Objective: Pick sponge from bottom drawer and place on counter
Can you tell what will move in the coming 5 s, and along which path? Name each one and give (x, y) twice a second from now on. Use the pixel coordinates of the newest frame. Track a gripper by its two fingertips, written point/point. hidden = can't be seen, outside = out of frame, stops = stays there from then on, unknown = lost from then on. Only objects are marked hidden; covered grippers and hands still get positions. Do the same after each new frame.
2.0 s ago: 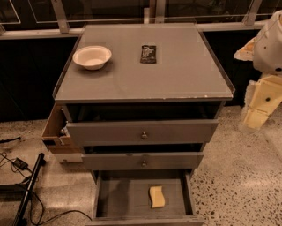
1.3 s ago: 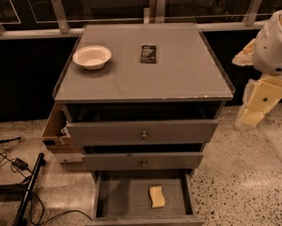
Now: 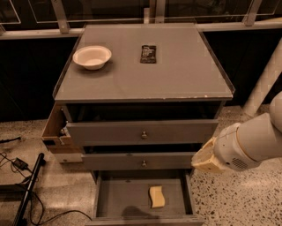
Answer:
robot gripper: (192, 160)/(192, 165) (190, 166)/(190, 171) (185, 185)/(185, 191) (177, 192)/(177, 195) (171, 199)/(171, 202) (169, 196)/(169, 200) (164, 193)/(164, 196) (162, 191)/(162, 194) (162, 191)/(161, 194) (164, 187)/(162, 199) (171, 173)/(164, 213)

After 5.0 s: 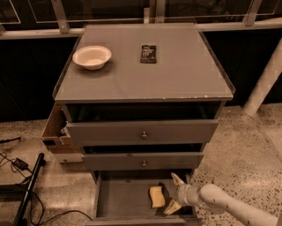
robot gripper: (171, 173)/(164, 213) (171, 172)/(164, 211) (167, 176)/(161, 205) (165, 178)/(161, 207) (162, 180)/(159, 211) (159, 181)/(157, 212) (157, 181)/(154, 213) (157, 183)/(155, 213) (157, 186)/(155, 211) (158, 186)/(156, 211) (159, 187)/(157, 211)

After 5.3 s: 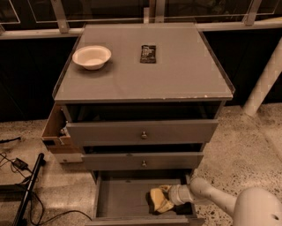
yellow sponge: (158, 199) (168, 192) (172, 188) (173, 186) (177, 181) (182, 171) (184, 169) (190, 155) (199, 130) (202, 115) (200, 100)
robot gripper: (159, 187)/(158, 211) (170, 179)/(167, 206) (174, 175)/(171, 203) (175, 173)/(172, 201) (178, 166)/(176, 197) (184, 156)/(181, 189) (185, 153)/(182, 187) (191, 138)/(188, 175) (200, 110)/(196, 153) (203, 92)/(199, 140) (202, 77)/(196, 126)

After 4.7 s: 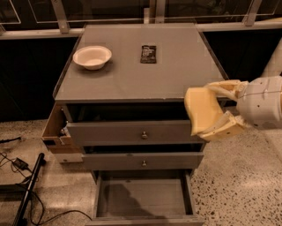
yellow sponge: (203, 110) (197, 91) (187, 66) (180, 64) (173, 63) (170, 68) (166, 73) (164, 76) (163, 77) stops
robot gripper: (204, 87)/(200, 136) (200, 70)/(193, 117) (192, 46)/(183, 89) (185, 48)/(175, 84) (178, 49)/(167, 80) (175, 55)/(163, 83) (171, 61)/(159, 88) (169, 65)/(157, 91) (169, 66)/(156, 91) (171, 64)/(156, 92) (175, 59)/(155, 93)

